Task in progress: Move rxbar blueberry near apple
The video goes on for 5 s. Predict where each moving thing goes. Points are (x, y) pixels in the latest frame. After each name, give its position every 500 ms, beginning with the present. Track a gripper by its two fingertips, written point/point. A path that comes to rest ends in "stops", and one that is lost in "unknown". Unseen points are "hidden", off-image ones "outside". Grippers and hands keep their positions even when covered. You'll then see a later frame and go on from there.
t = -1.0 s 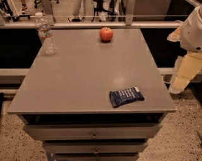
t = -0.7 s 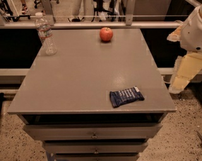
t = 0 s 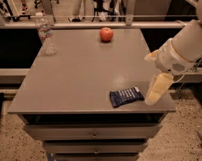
dark blue rxbar blueberry: (127, 97) (127, 97) (127, 97) (128, 95) (129, 93) (131, 88) (133, 86) (134, 80) (135, 77) (134, 61) (132, 47)
robot gripper with yellow fingers: (149, 103)/(146, 58) (137, 106)/(135, 65) (129, 109)/(129, 69) (126, 102)/(127, 76) (123, 95)/(125, 83) (126, 87)/(126, 84) (127, 84)/(127, 81) (129, 77)/(129, 75) (129, 75)/(129, 72) (129, 59)/(130, 57) (127, 46)/(128, 44)

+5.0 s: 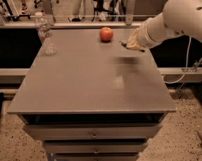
dark blue rxbar blueberry: (132, 47) (128, 43) (124, 42) (123, 41) stops
robot gripper with yellow fingers: (127, 46)/(128, 44) (123, 43)/(123, 41) (120, 42)/(120, 40) (118, 43)/(119, 38) (117, 44)/(118, 37) (118, 46)/(118, 25) (117, 46)/(118, 23) (117, 46)/(118, 26) (117, 45)/(117, 29) (128, 50)/(137, 19) (139, 55)/(156, 10)

